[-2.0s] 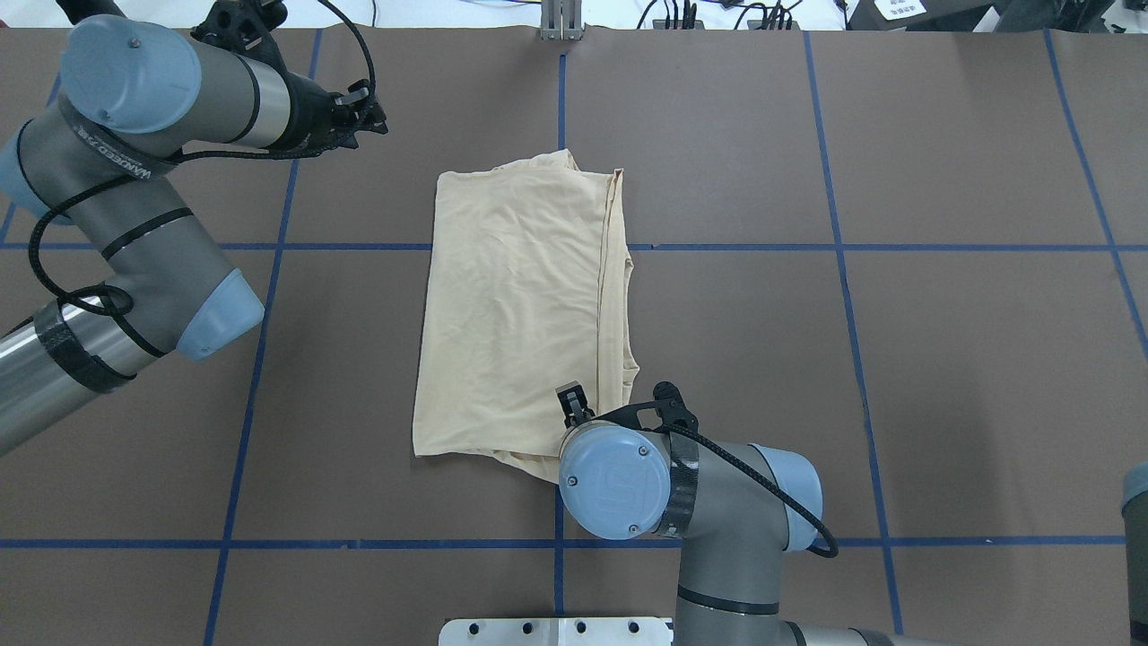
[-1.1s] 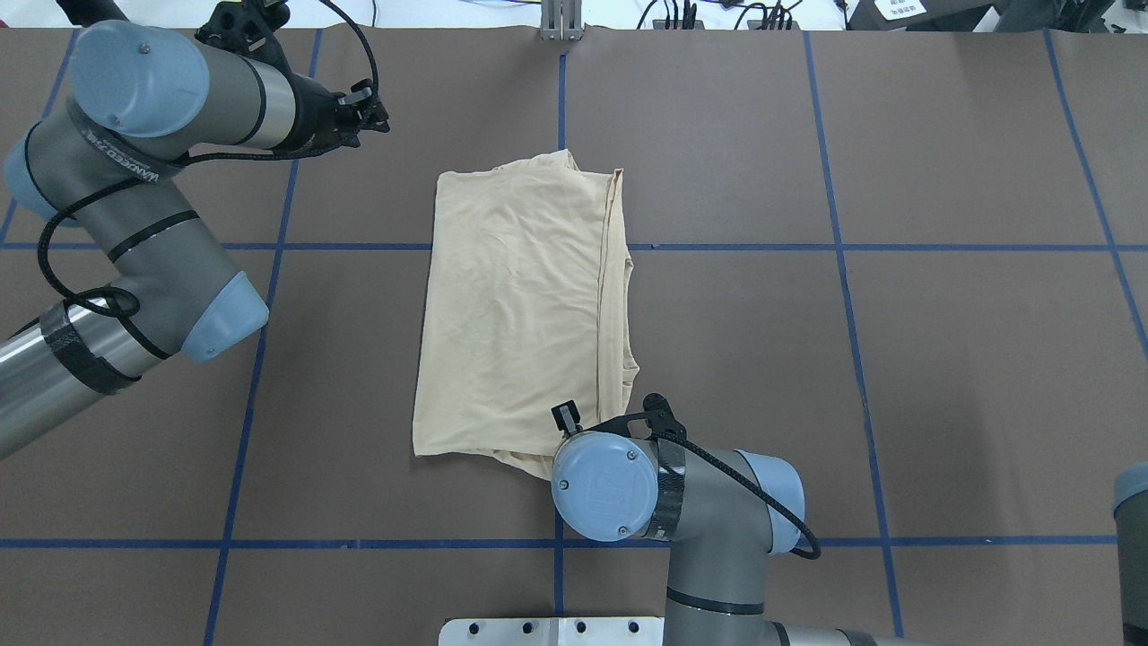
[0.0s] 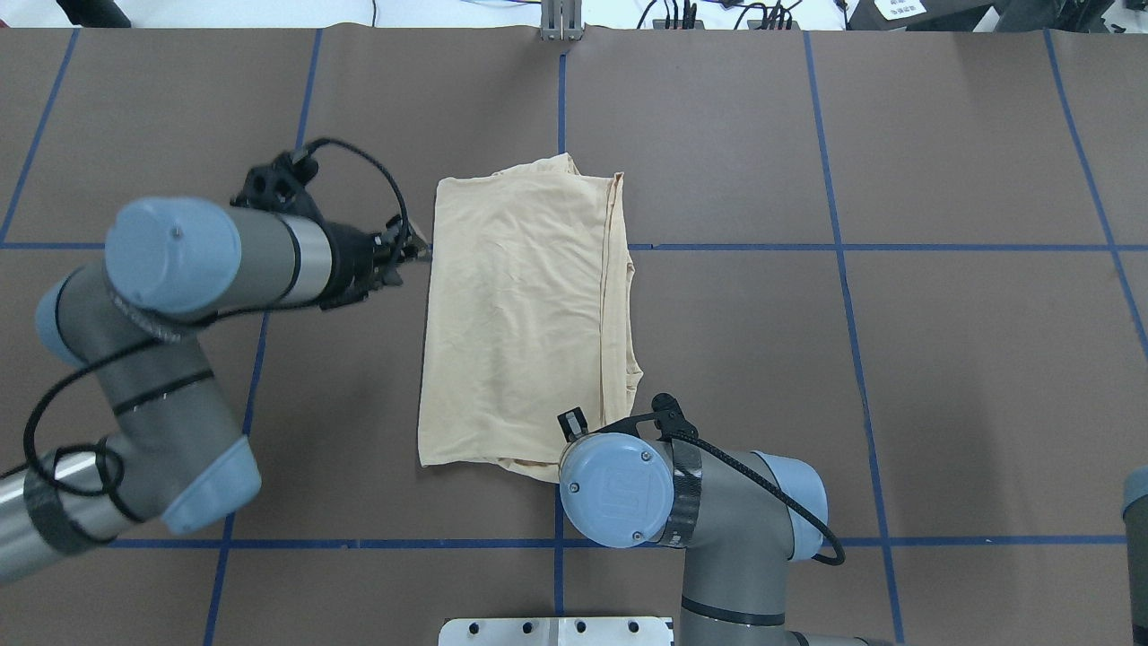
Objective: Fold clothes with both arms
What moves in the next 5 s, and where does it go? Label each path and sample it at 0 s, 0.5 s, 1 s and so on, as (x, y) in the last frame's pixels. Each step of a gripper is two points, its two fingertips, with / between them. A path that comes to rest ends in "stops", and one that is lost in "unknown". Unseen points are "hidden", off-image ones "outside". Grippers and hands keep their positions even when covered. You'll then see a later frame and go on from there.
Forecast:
cream shirt: (529, 319) (529, 319) (529, 319) (529, 319) (529, 319) (532, 333) (533, 318) (533, 298) (533, 278) (534, 271) (535, 266)
robot's left gripper: (399, 271)/(426, 250) (400, 401)/(429, 373) (417, 459)/(443, 432) (418, 473)/(442, 450) (434, 464)/(435, 463) (442, 468)/(442, 468) (446, 417)/(446, 417) (449, 274)/(450, 274) (438, 212)/(439, 212) (430, 200)/(432, 198) (401, 202)/(427, 177)
robot's right gripper: (585, 460)/(586, 464) (586, 460)/(587, 464) (584, 459)/(586, 463) (584, 459)/(586, 463) (585, 459)/(587, 463) (599, 460)/(601, 463) (615, 394)/(616, 398) (582, 264)/(583, 267) (586, 217)/(588, 220) (586, 187)/(588, 192) (598, 112)/(626, 156)

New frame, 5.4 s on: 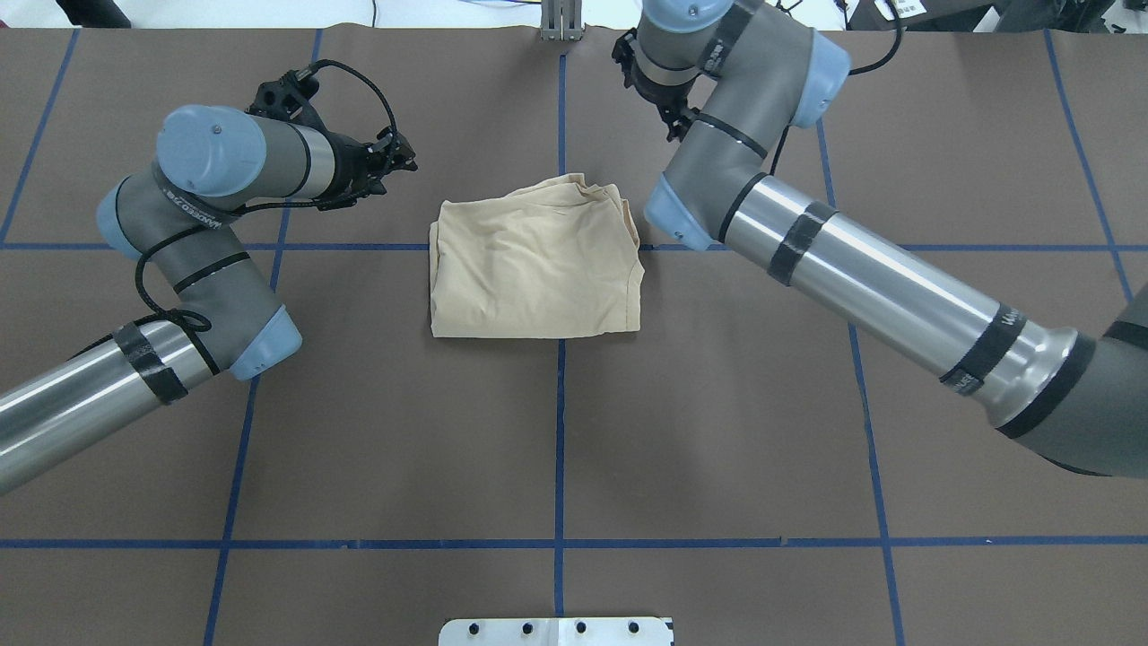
robot's left gripper: (355, 179)/(387, 163) (148, 146)/(205, 148) outside outside outside outside outside outside outside outside outside
robot's right gripper: (686, 84)/(731, 127) (910, 41)/(971, 71) (1138, 71)/outside outside outside outside outside outside outside outside outside

